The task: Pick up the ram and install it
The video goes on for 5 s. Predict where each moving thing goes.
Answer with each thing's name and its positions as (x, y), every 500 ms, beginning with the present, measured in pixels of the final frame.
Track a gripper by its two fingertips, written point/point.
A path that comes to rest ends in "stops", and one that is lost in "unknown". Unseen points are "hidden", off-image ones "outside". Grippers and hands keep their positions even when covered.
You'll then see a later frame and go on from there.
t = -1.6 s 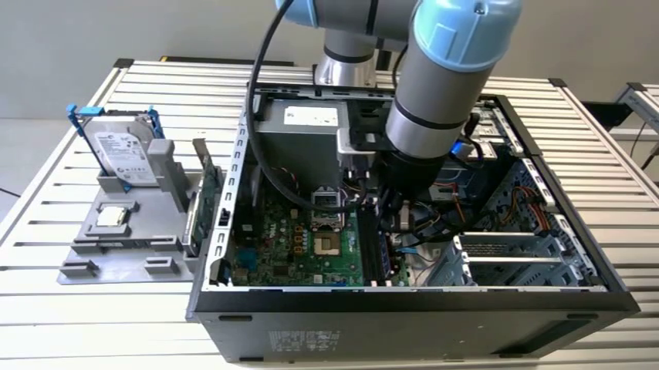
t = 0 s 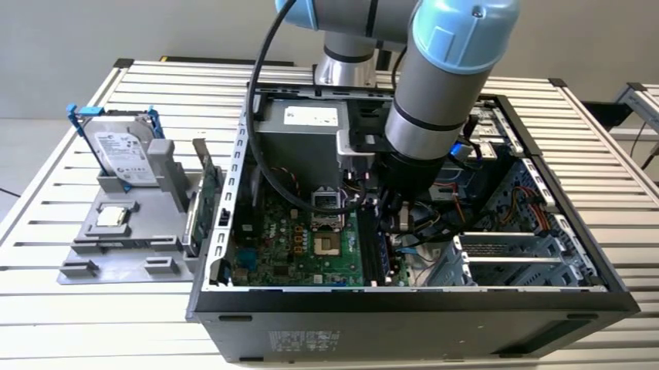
RAM stick: (385, 237) (385, 237) (385, 237) (385, 237) (386, 235) (387, 228) (388, 219) (390, 210) (391, 203) (392, 197) (393, 192)
gripper: (382, 229)/(382, 229) (382, 229)/(382, 229) (382, 229)/(382, 229) (382, 229)/(382, 229) (382, 228)/(382, 228) (384, 223)/(384, 223) (385, 218)/(385, 218) (387, 214)/(387, 214) (389, 209)/(389, 209) (390, 205)/(390, 205) (391, 201)/(391, 201)

